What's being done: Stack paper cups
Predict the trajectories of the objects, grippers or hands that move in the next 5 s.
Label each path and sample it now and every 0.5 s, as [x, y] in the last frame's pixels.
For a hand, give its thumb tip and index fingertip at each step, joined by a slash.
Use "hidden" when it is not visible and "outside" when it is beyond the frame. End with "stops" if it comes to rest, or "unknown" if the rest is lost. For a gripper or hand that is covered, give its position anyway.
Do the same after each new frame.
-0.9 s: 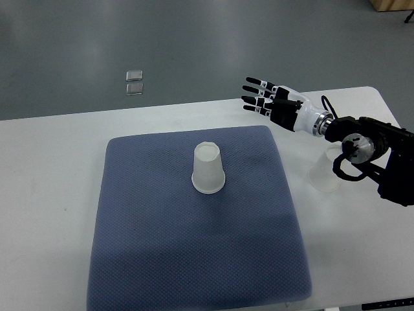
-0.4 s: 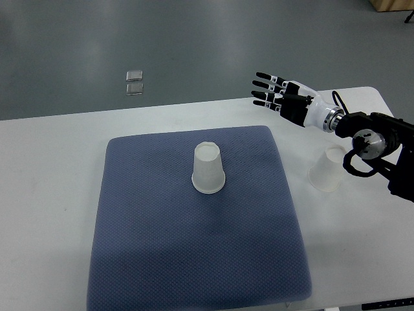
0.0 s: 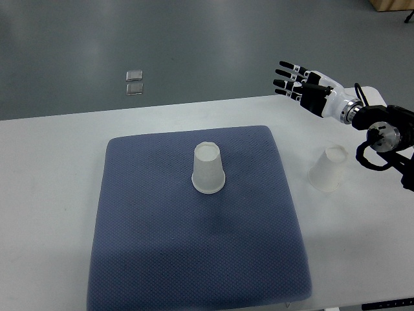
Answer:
white paper cup: [328, 168] [328, 168] [328, 168] [328, 168] [328, 168] [328, 168] [328, 169] [328, 167] [325, 159] [322, 148] [276, 110]
black and white robot hand: [275, 84]/[275, 91] [306, 100]/[312, 94] [325, 131]/[317, 112] [344, 161]/[323, 130] [345, 171]/[322, 138] [339, 176]/[317, 143] [335, 180]/[316, 156] [334, 179]/[316, 156] [331, 169]/[313, 149] [327, 157]/[309, 141] [283, 120]/[259, 104]

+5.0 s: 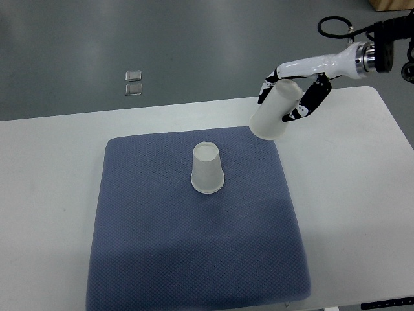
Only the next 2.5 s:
white paper cup: [276, 110] [220, 130] [211, 133] [208, 139] [208, 149] [209, 165]
black and white robot hand: [283, 120]/[259, 104] [230, 138]/[203, 125] [219, 143]/[194, 130] [217, 148]/[192, 135] [216, 139]/[192, 120] [217, 116]/[197, 82]

